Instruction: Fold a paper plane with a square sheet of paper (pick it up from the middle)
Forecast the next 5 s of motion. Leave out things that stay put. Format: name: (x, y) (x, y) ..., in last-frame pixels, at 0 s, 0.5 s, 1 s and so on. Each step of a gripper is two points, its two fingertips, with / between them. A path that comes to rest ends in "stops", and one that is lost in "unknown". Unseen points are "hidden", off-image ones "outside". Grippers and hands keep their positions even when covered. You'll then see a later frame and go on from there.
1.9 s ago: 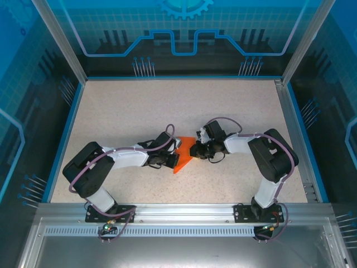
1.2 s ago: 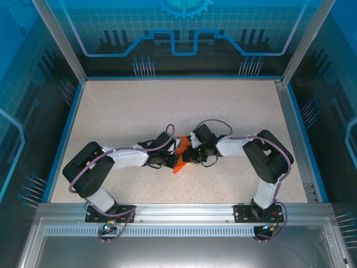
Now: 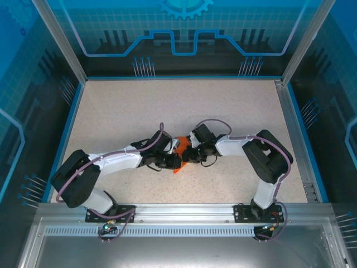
robot's left gripper: (179, 165)/(180, 165) (179, 169)/(180, 169) (179, 169)/(180, 169) (178, 171)/(179, 171) (177, 171)/(178, 171) (175, 172)/(175, 172) (173, 171)/(173, 171) (178, 167)/(178, 167) (175, 171)/(176, 171) stops

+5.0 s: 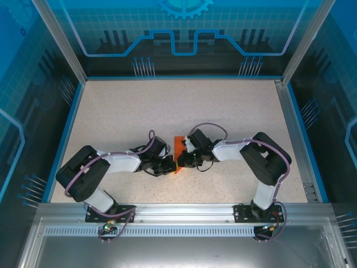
robot's left gripper: (175, 170)/(175, 170) (175, 170)/(175, 170) (175, 170)/(175, 170) (175, 170)/(175, 170) (176, 161)/(177, 160) (183, 164)/(184, 163) (184, 167)/(184, 167) (181, 169)/(181, 169) (175, 172)/(175, 172) (169, 167)/(170, 166) (176, 161)/(177, 160)
robot's right gripper: (179, 165)/(180, 165) (185, 156)/(187, 156) (190, 149)/(192, 150) (185, 157)/(186, 157) (185, 157)/(186, 157) (185, 157)/(186, 157) (185, 157)/(186, 157) (185, 157)/(186, 157) (185, 157)/(186, 157) (185, 156)/(187, 156) (191, 151)/(197, 152)

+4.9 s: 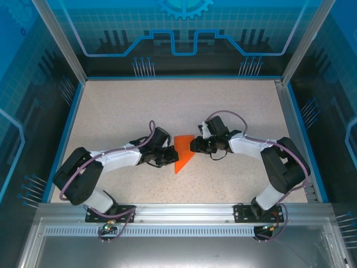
robot's left gripper: (176, 160)/(178, 160) (177, 160)/(178, 160) (174, 162)/(180, 161) (177, 162)/(185, 164) (173, 163)/(180, 165) (173, 163)/(178, 165) (174, 160)/(182, 162) (173, 159)/(181, 162) (173, 159)/(179, 161) (172, 159)/(179, 162) (172, 162)/(180, 165)
robot's right gripper: (190, 149)/(195, 149) (190, 154)/(196, 156) (188, 152)/(191, 153) (187, 152)/(190, 152) (186, 150)/(188, 151) (186, 150)/(188, 151) (187, 150)/(188, 151) (186, 149)/(187, 149) (186, 150)/(187, 150) (185, 149)/(186, 150) (187, 156)/(188, 156)

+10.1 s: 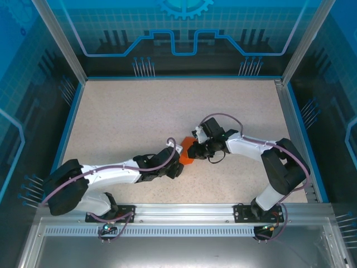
robot's left gripper: (171, 161)/(180, 166) (170, 161)/(179, 167) (171, 161)/(176, 164) (172, 161)/(174, 163) (172, 161)/(175, 164) (171, 159)/(176, 163) (173, 161)/(174, 162) (175, 163)/(175, 164) (179, 161)/(179, 161) stops
robot's right gripper: (188, 157)/(189, 157) (186, 155)/(188, 155) (186, 154)/(187, 155) (186, 155)/(188, 155) (186, 155)/(187, 155) (186, 155)/(187, 156) (186, 155)/(188, 156) (188, 150)/(193, 151) (189, 151)/(192, 152) (182, 149)/(184, 149) (181, 149)/(183, 149)

